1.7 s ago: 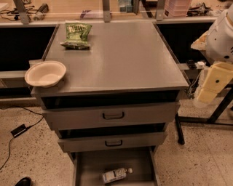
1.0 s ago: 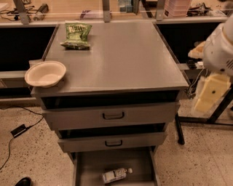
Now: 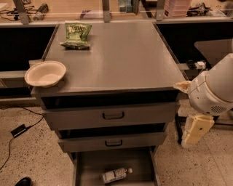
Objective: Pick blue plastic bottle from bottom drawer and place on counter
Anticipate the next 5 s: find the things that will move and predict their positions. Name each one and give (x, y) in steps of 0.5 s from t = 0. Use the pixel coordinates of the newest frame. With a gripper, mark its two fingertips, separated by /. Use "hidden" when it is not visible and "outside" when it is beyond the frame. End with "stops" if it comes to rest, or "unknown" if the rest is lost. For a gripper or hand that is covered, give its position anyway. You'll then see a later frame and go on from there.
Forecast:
robot gripper: (174, 86)/(186, 145) (152, 105)/(164, 164) (142, 119)/(155, 175) (137, 131)/(151, 183) (133, 142)/(146, 185) (130, 151)/(142, 185) (130, 159)/(140, 185) (129, 160)/(139, 185) (125, 161)/(135, 185) (120, 165)/(129, 185) (118, 164)/(126, 185)

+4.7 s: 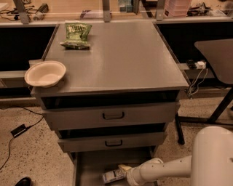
plastic bottle with blue and white label: (116, 175) (116, 175) (116, 175) (116, 175) (116, 175) (117, 175) (115, 177) (128, 168) (136, 163) (136, 173) (137, 174)
robot gripper: (118, 166)/(127, 185) (117, 164)/(126, 185) (117, 161)/(124, 185) (116, 161)/(122, 185) (116, 164)/(120, 184) (116, 168)/(119, 182) (115, 169)/(118, 183) (127, 160)/(130, 176) (136, 155)/(139, 172) (136, 162)/(141, 182) (137, 163)/(142, 183)

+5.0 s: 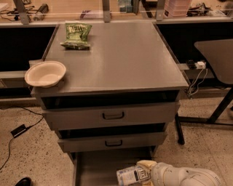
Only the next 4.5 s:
plastic bottle with blue and white label: (137, 174) (141, 150) (144, 126) (146, 103) (143, 80) (141, 56) (136, 50) (131, 52) stops
robot gripper: (137, 163)/(142, 183) (140, 139)/(145, 160) (143, 116)/(148, 137) (145, 92)/(149, 114) (144, 70)/(145, 90) (143, 47)/(140, 67) (139, 42)/(135, 60) (133, 45)/(129, 60) (133, 44)/(127, 62) (136, 41)/(128, 66)

